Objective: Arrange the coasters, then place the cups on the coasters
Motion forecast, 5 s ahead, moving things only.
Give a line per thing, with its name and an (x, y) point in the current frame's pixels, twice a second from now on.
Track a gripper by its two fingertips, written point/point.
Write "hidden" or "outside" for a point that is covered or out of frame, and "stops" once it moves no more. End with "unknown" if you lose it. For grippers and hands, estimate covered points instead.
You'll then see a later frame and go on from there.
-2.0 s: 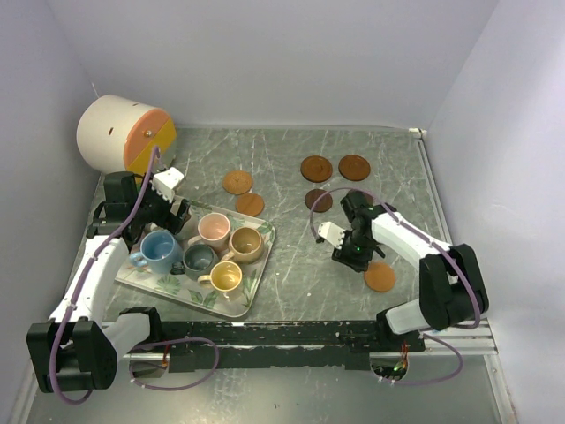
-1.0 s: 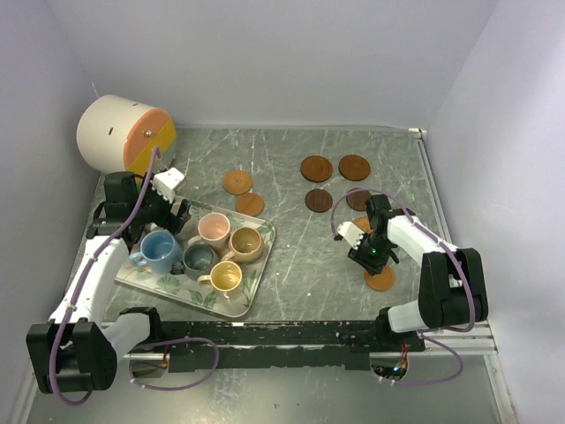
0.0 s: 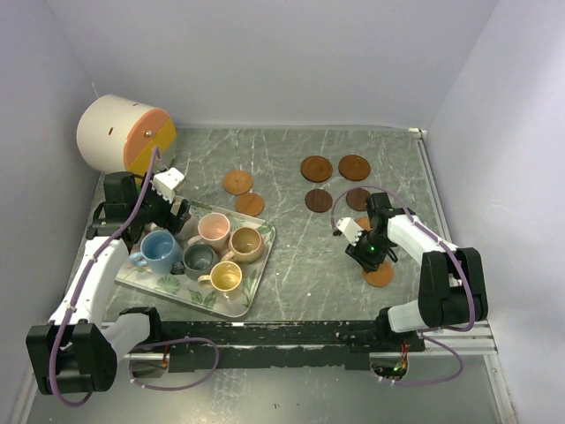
light wooden coaster: (250, 204) (250, 204) (250, 204) (250, 204) (250, 204) (250, 204) (269, 213) (288, 223) (309, 243) (320, 259) (324, 266)
robot's left gripper: (168, 197)/(190, 216) (168, 197)/(190, 215) (168, 197)/(190, 215) (171, 196)/(192, 215) (178, 181)/(200, 199) stops
robot's right gripper: (366, 271)/(370, 262) (362, 269)/(366, 261) (360, 264)/(364, 255) (331, 220)/(339, 208) (273, 189)/(284, 176) (249, 204)/(260, 192) (262, 204)/(269, 196) (291, 222)/(296, 214) (314, 251)/(317, 243) (323, 266)/(324, 257) (328, 277)/(329, 267)

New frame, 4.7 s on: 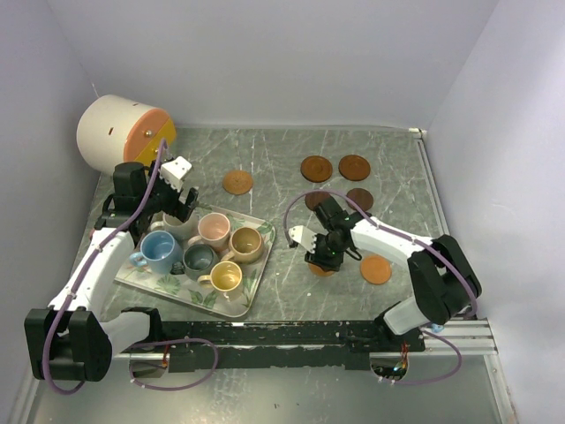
robot's right gripper: (325, 272)/(326, 262) (333, 284)/(333, 274) (329, 260)/(332, 250) (325, 263)/(328, 253) (327, 263)/(330, 255) (332, 264)/(334, 256) (334, 267)/(336, 259) (334, 267)/(337, 259) (335, 266)/(338, 258) (337, 267)/(339, 259) (322, 247)/(326, 236)

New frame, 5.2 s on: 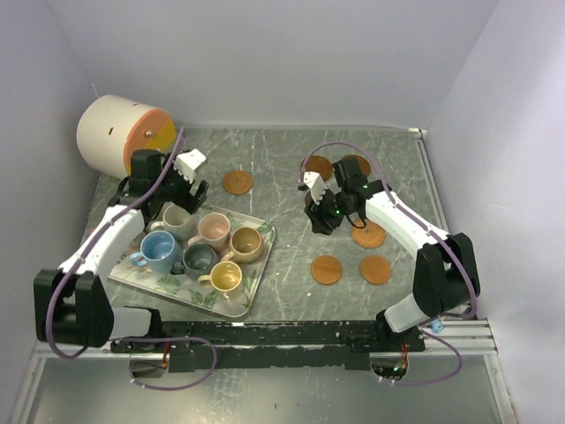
woven rattan coaster: (237, 182) (237, 182) (238, 182) (243, 184) (269, 197) (287, 214) (299, 228) (310, 239) stops
robot's left gripper: (186, 180)/(206, 198) (217, 163)/(234, 178) (225, 170)/(242, 181) (232, 176)/(247, 185) (263, 188)/(276, 199) (278, 203)/(289, 216) (294, 215)/(303, 229) (310, 226)/(320, 239) (312, 225)/(321, 242) (308, 223)/(312, 247) (304, 231)/(305, 256)
robot's right gripper: (313, 231)/(320, 219) (334, 210)/(350, 199) (342, 204)/(360, 193) (342, 205)/(360, 193) (343, 204)/(361, 193) (344, 205)/(362, 194) (353, 202)/(372, 192) (363, 199)/(383, 191) stops

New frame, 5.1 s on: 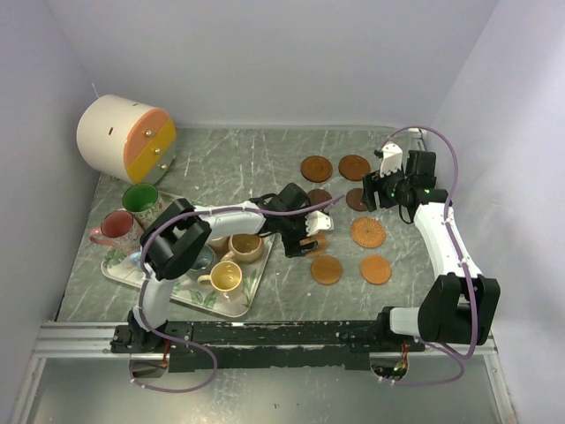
woven rattan coaster: (312, 242) (317, 238) (320, 234) stops
robot's left gripper: (303, 232)/(305, 256) (310, 228)/(312, 250) (313, 226)/(315, 248) (315, 227)/(318, 248) (315, 227)/(318, 249) (310, 201)/(314, 226) (242, 159)/(257, 183) (200, 174)/(220, 195) (185, 194)/(203, 212) (156, 183)/(176, 195) (222, 192)/(231, 210)

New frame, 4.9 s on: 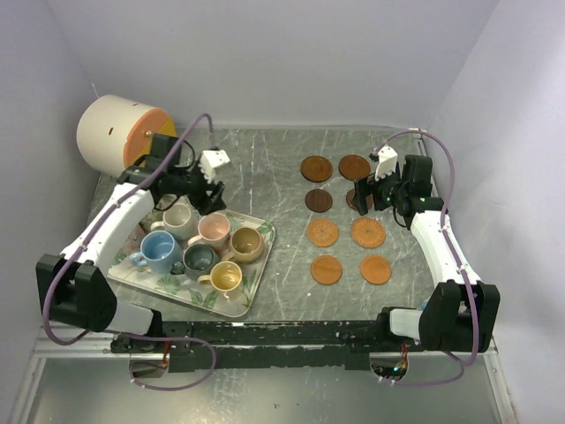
tan round mug: (245, 245) (245, 245) (246, 245) (247, 245) (248, 243) (251, 239) (261, 225) (281, 194) (293, 179) (296, 181) (300, 183)
robot's left gripper: (216, 189)/(225, 207) (251, 214)/(252, 232) (260, 231)/(258, 239) (252, 222)/(251, 238) (247, 227)/(248, 234) (249, 227)/(250, 229) (262, 207)/(262, 209) (278, 180)/(279, 181) (283, 171)/(284, 171) (281, 169)/(282, 170) (286, 168)/(287, 169)
robot's right gripper: (352, 201)/(376, 189) (353, 201)/(377, 189) (353, 202)/(378, 190) (353, 202)/(378, 190) (353, 202)/(378, 190) (353, 202)/(378, 190) (344, 198)/(366, 187) (329, 179)/(349, 170) (301, 168)/(319, 162) (304, 166)/(317, 163) (307, 169)/(315, 168)

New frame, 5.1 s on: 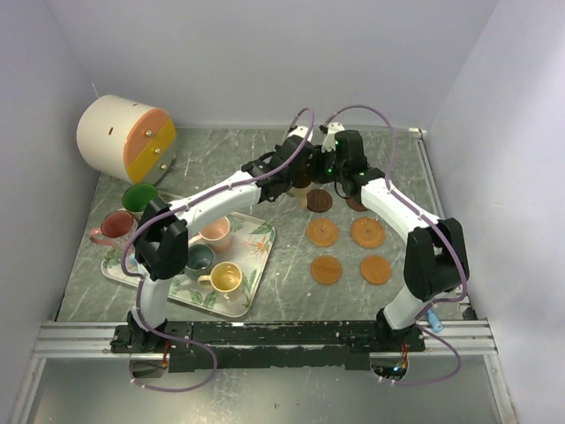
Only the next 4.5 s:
tan round mug: (300, 184) (320, 176) (342, 165) (356, 159) stops
robot's left gripper: (287, 169)/(288, 169) (298, 168)/(301, 169) (291, 146)/(312, 156) (271, 155)/(294, 170) stops
robot's right gripper: (309, 171)/(314, 170) (317, 176)/(320, 176) (352, 176)/(354, 176) (375, 150)/(377, 150) (374, 161)/(376, 161) stops

